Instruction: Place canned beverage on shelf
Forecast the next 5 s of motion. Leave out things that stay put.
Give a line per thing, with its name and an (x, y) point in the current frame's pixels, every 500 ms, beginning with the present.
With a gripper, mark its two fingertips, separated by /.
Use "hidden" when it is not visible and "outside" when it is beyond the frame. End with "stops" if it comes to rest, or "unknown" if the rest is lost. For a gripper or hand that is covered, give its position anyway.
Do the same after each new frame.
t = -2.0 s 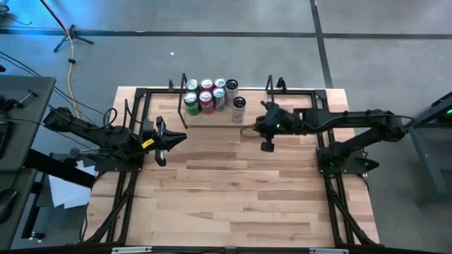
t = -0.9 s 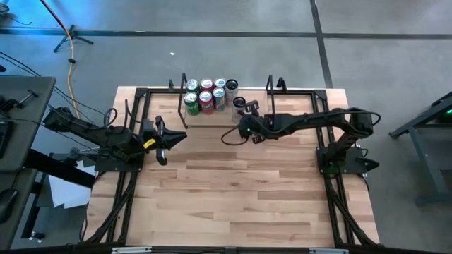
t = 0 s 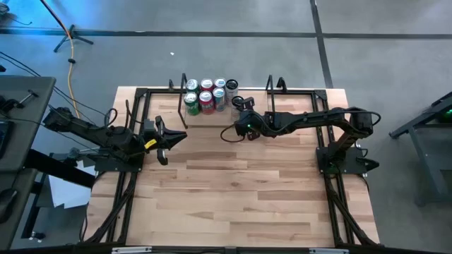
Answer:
tall silver can with black top: (237, 109) (235, 105) (235, 104) (234, 104) (234, 104) (234, 104) stops
robot's right gripper: (240, 113)/(240, 113) (239, 108)/(239, 108) (237, 107)/(237, 107) (235, 106)/(235, 106) (242, 108)/(242, 108) (240, 104)/(240, 104) (237, 104)/(237, 104) (237, 117)/(237, 117) (231, 113)/(231, 113) (227, 111)/(227, 111) (228, 107)/(228, 107)

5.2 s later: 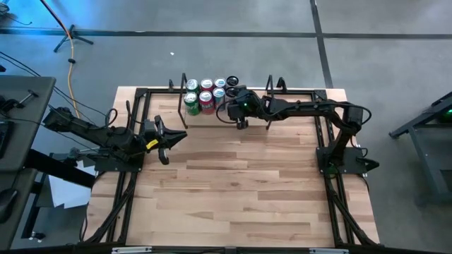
robot's left gripper: (186, 133)/(186, 133) (186, 133)/(186, 133) (176, 110)/(176, 110) (185, 114)/(185, 114) (192, 114)/(192, 114) (192, 106)/(192, 106) (189, 108)/(189, 108) (188, 104)/(188, 104) (192, 106)/(192, 106) (189, 101)/(189, 101) (192, 115)/(192, 115)
robot's right gripper: (229, 105)/(229, 105) (228, 104)/(228, 104) (227, 103)/(227, 103) (231, 110)/(231, 110) (240, 127)/(240, 127) (240, 131)/(240, 131) (240, 131)/(240, 131) (240, 131)/(240, 131) (245, 123)/(245, 123) (271, 108)/(271, 108) (269, 115)/(269, 115)

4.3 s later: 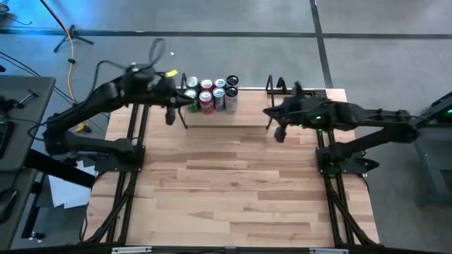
robot's left gripper: (193, 100)/(193, 100) (191, 114)/(191, 114) (192, 115)/(192, 115) (192, 115)/(192, 115) (189, 123)/(189, 123) (181, 129)/(181, 129) (182, 133)/(182, 133) (187, 139)/(187, 139) (183, 140)/(183, 140) (179, 142)/(179, 142) (179, 141)/(179, 141)
robot's right gripper: (262, 110)/(262, 110) (268, 115)/(268, 115) (271, 116)/(271, 116) (267, 115)/(267, 115) (268, 112)/(268, 112) (268, 114)/(268, 114) (282, 119)/(282, 119) (287, 135)/(287, 135) (302, 131)/(302, 131) (300, 133)/(300, 133) (299, 134)/(299, 134)

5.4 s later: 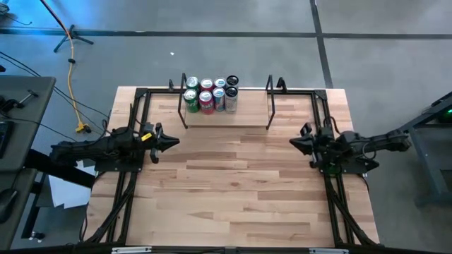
robot's right gripper: (290, 140)/(290, 140) (282, 147)/(282, 147) (282, 148)/(282, 148) (285, 141)/(285, 141) (285, 131)/(285, 130) (285, 136)/(285, 136) (284, 145)/(284, 145) stops

